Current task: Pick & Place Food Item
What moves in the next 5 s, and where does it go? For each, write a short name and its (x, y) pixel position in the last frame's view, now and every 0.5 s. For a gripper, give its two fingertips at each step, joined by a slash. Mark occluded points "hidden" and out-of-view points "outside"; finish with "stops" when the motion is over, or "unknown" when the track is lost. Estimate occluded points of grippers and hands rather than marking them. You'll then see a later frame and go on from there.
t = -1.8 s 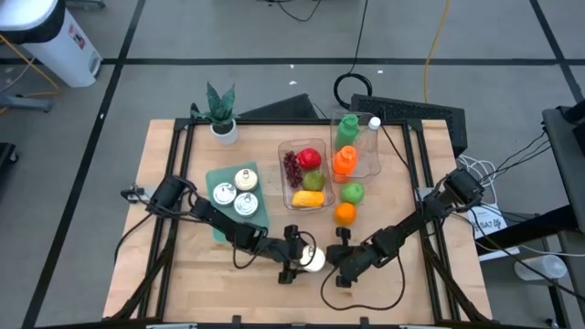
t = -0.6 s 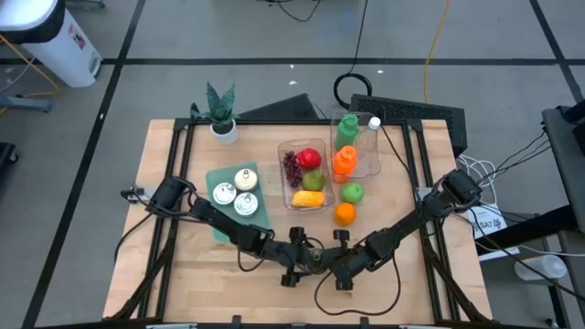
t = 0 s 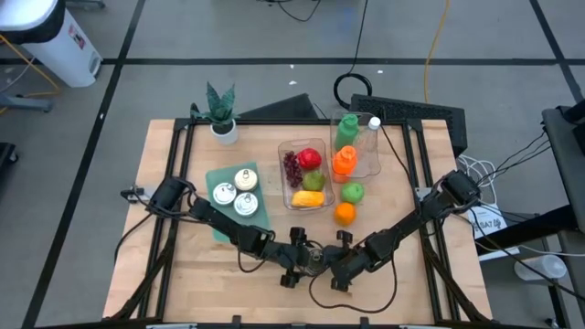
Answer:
silver tin can: (313, 260) (313, 259) (313, 257) (309, 256) (304, 251) (302, 249) (300, 246) (283, 237) (261, 227) (239, 217) (233, 207)
robot's left gripper: (318, 245)/(314, 269) (318, 244)/(314, 268) (320, 245)/(316, 269) (310, 239)/(307, 264) (299, 230)/(298, 254) (303, 230)/(303, 255) (302, 228)/(302, 252) (287, 218)/(289, 243) (264, 208)/(268, 233) (243, 190)/(251, 213) (236, 188)/(246, 208)
robot's right gripper: (320, 256)/(320, 256) (322, 254)/(322, 254) (326, 253)/(326, 253) (316, 248)/(316, 248) (308, 242)/(308, 242) (311, 243)/(311, 243) (310, 242)/(310, 242) (297, 237)/(297, 237) (276, 228)/(276, 228) (237, 218)/(237, 218) (235, 212)/(235, 212)

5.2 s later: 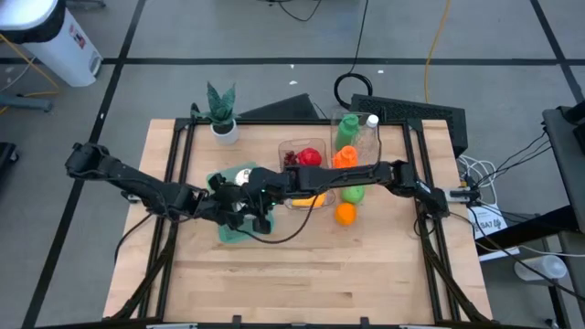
silver tin can: (233, 206) (229, 196) stops
orange fruit: (345, 214) (345, 214) (345, 214) (345, 214) (345, 214) (345, 214) hidden hidden hidden hidden (343, 227)
robot's left gripper: (236, 187)/(245, 207) (224, 183)/(235, 203) (217, 185)/(229, 204) (234, 181)/(236, 202) (226, 198)/(225, 203) (238, 212)/(238, 215) (238, 214)/(237, 217) stops
robot's right gripper: (239, 213)/(239, 213) (285, 256)/(285, 256) (327, 279)/(327, 279) (333, 272)/(333, 272) (342, 250)/(342, 250) (346, 210)/(346, 209) (350, 224)/(344, 206) (350, 226)/(342, 208) (352, 226)/(344, 209) (344, 233)/(335, 214) (340, 239)/(330, 219)

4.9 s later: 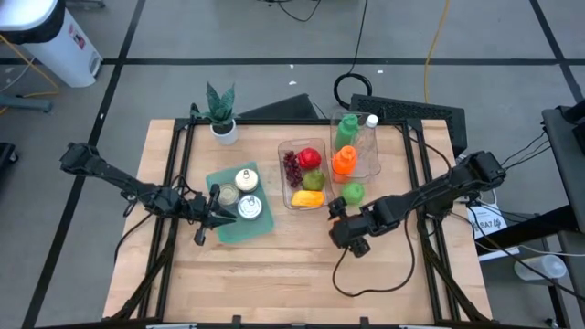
orange fruit: (343, 226) (346, 233) (340, 234) (334, 238) (325, 238) (306, 204) (294, 170) (298, 170) (302, 169) stops
robot's right gripper: (337, 239)/(328, 220) (356, 237)/(346, 218) (345, 243)/(336, 224) (338, 244)/(331, 226) (331, 242)/(326, 226) (304, 227)/(302, 207) (293, 164)/(296, 146) (297, 177)/(299, 156) (297, 174)/(300, 151) (344, 181)/(345, 170) (342, 204)/(342, 204)

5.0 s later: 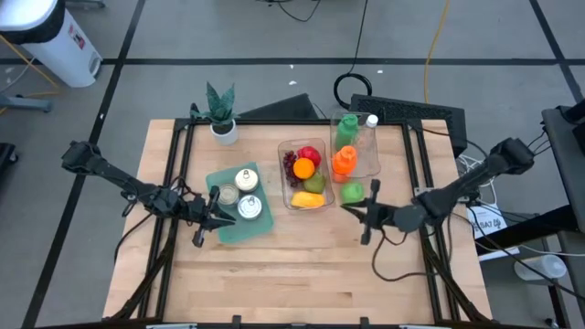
green apple: (352, 192) (352, 192) (365, 196) (383, 211) (387, 232) (377, 243) (365, 250) (353, 256) (348, 258) stops
robot's right gripper: (342, 204)/(342, 204) (343, 194)/(343, 194) (344, 192)/(344, 192) (344, 234)/(344, 234) (376, 246)/(377, 232) (381, 244)/(386, 221) (356, 250)/(352, 225) (339, 266)/(330, 243) (349, 266)/(343, 241) stops

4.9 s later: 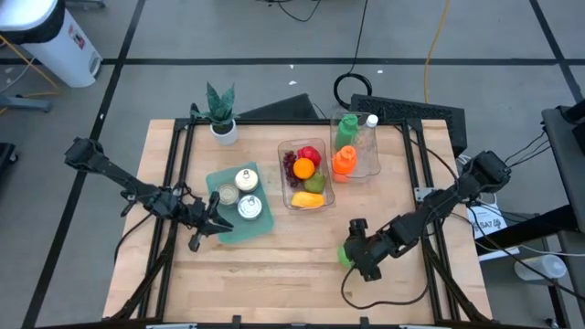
green apple: (349, 255) (344, 259) (339, 261) (337, 257) (326, 227) (313, 192) (307, 195) (296, 192) stops
robot's left gripper: (233, 228)/(232, 231) (233, 229)/(232, 232) (233, 228)/(232, 231) (233, 228)/(232, 232) (233, 229)/(232, 232) (233, 229)/(232, 232) (233, 229)/(232, 232) (233, 229)/(232, 232) (235, 213)/(234, 217) (208, 178)/(208, 182) (216, 184)/(216, 187)
robot's right gripper: (352, 266)/(347, 243) (349, 268)/(343, 245) (345, 268)/(341, 246) (339, 262)/(335, 242) (329, 261)/(324, 239) (313, 206)/(316, 183) (306, 206)/(307, 182) (308, 191)/(313, 166) (348, 186)/(348, 181) (365, 181)/(365, 181) (377, 180)/(377, 180)

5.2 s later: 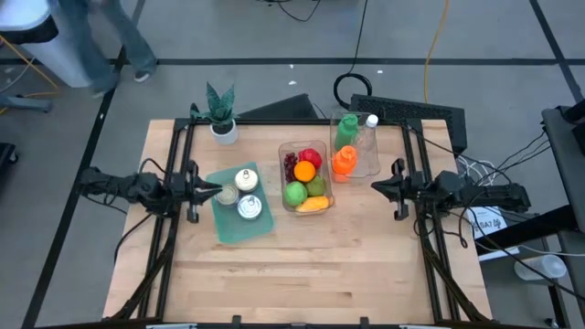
robot's left gripper: (222, 186)/(222, 189) (227, 194)/(227, 197) stops

